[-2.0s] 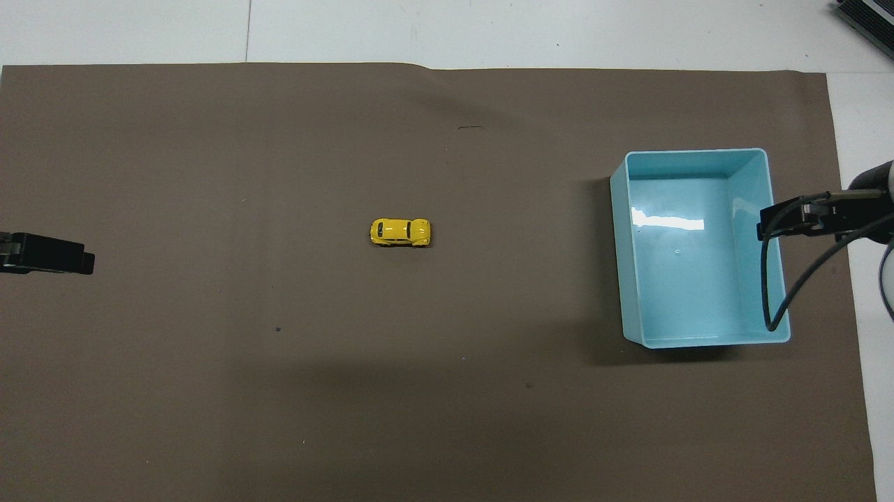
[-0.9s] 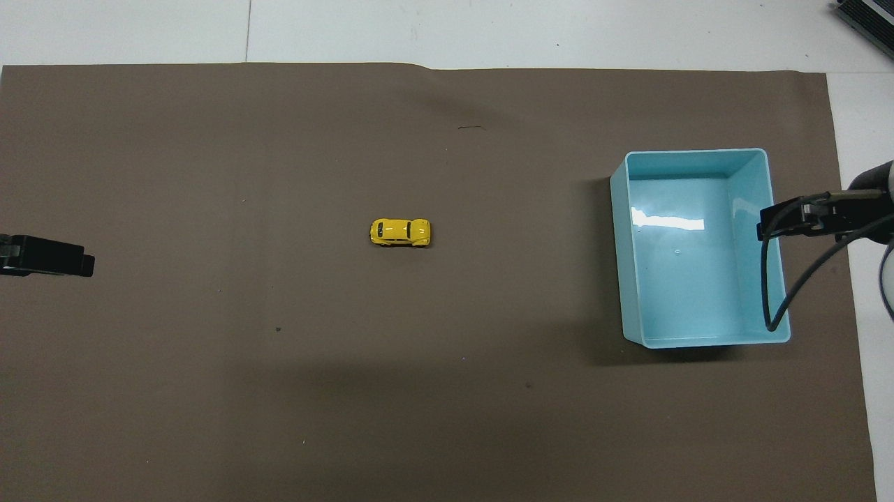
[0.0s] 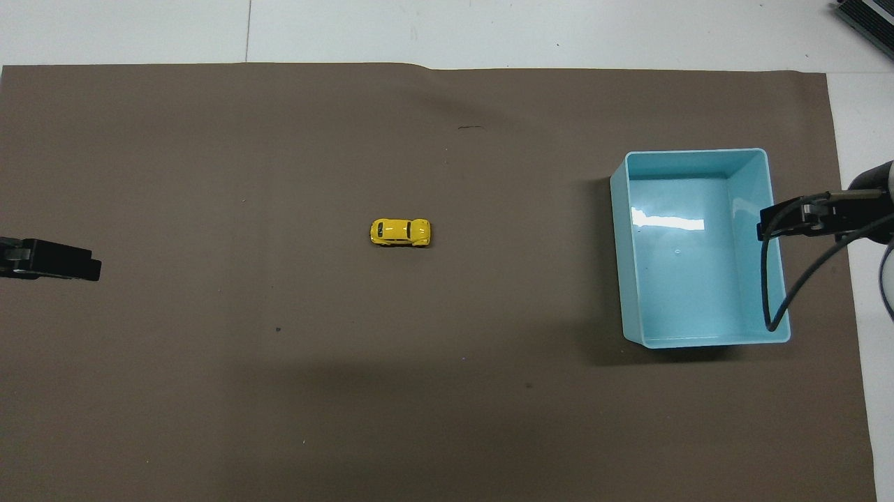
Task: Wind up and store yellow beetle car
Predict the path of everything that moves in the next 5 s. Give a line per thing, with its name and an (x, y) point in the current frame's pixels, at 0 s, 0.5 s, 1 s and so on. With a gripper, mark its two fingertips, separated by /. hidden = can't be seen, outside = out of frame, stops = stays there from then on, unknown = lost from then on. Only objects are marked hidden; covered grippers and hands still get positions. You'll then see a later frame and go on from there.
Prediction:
yellow beetle toy car: (401, 233) (401, 233) (401, 233) (401, 233) (401, 233) (401, 233) (401, 233) (401, 233) (399, 227) (377, 228) (340, 229)
robot's left gripper: (89, 270)/(7, 269) (117, 269)/(41, 273) (145, 263)/(75, 279) (160, 247)/(101, 287) (225, 215)/(202, 274) (296, 190)/(300, 248) (366, 195)/(376, 245) (400, 202)/(409, 248) (402, 213)/(406, 235) (382, 215)/(384, 237) (333, 214)/(333, 236)

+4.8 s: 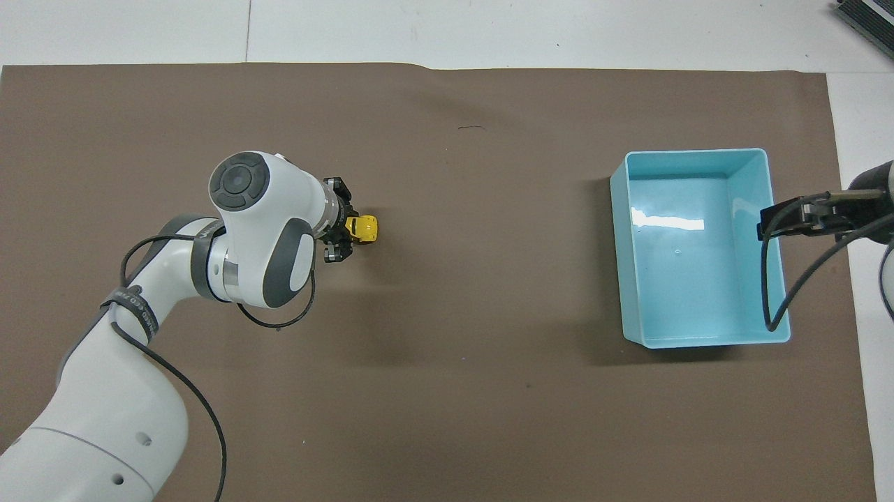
yellow beetle toy car: (348, 229) (328, 230) (356, 229) (486, 225) (573, 220) (584, 219) stops
robot's left gripper: (351, 215)/(352, 237) (326, 214)/(326, 236) (324, 207)/(321, 256) (319, 201)/(316, 251) (315, 184)/(310, 237) (284, 161)/(275, 218) (248, 163)/(219, 218) (213, 178)/(165, 220) (185, 204)/(123, 226) (149, 220)/(83, 228) (114, 237)/(37, 241)
robot's right gripper: (838, 233)/(764, 231) (838, 233)/(764, 231) (838, 233)/(764, 231) (838, 233)/(764, 231) (838, 233)/(764, 231) (838, 233)/(764, 231) (832, 233)/(759, 230) (792, 239)/(723, 217) (759, 241)/(702, 198) (728, 246)/(688, 188) (672, 253)/(653, 187)

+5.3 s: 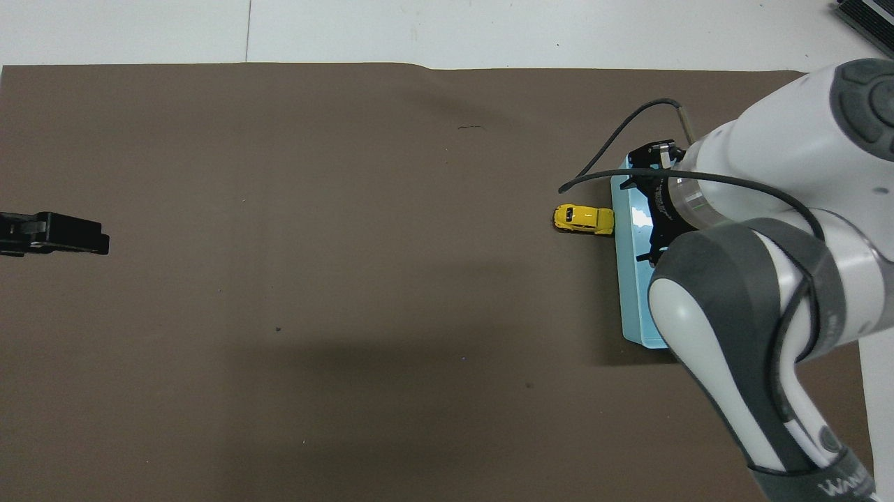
yellow beetle toy car: (584, 219) (584, 219) (584, 219) (584, 219) (584, 219) (581, 220) (572, 221) (574, 217) (585, 214) (609, 217) (656, 218)
robot's right gripper: (644, 253)/(629, 188) (617, 241)/(604, 182) (597, 231)/(585, 178) (590, 230)/(582, 180) (577, 235)/(571, 189) (574, 231)/(570, 202) (561, 233)/(557, 208) (561, 221)/(557, 194) (569, 225)/(565, 194) (590, 233)/(579, 204) (650, 240)/(630, 215)

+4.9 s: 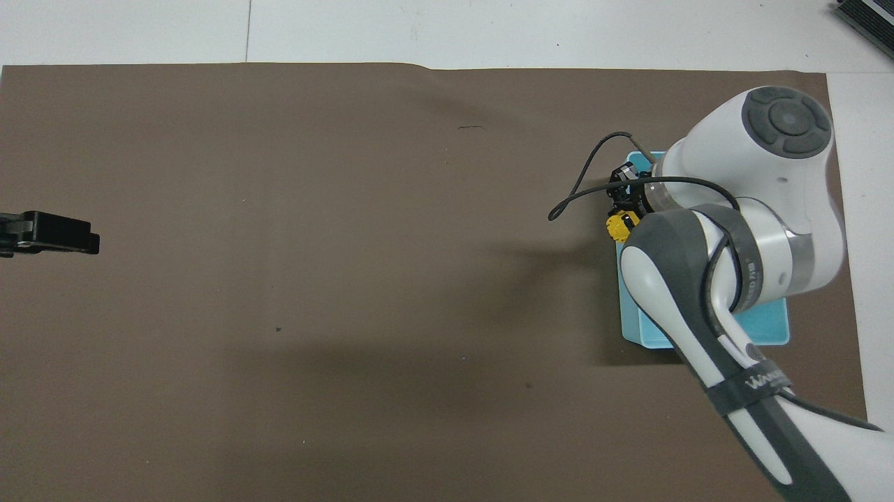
yellow beetle toy car: (641, 218) (699, 221) (731, 230) (734, 241) (715, 250) (691, 254) (682, 254) stops
robot's right gripper: (635, 239)/(617, 212) (700, 245)/(677, 223) (747, 254)/(719, 236) (749, 254)/(719, 244) (728, 267)/(699, 261) (701, 268)/(674, 267) (698, 270)/(668, 272) (714, 263)/(665, 266) (736, 251)/(683, 254) (782, 234)/(721, 237) (831, 230)/(761, 233)

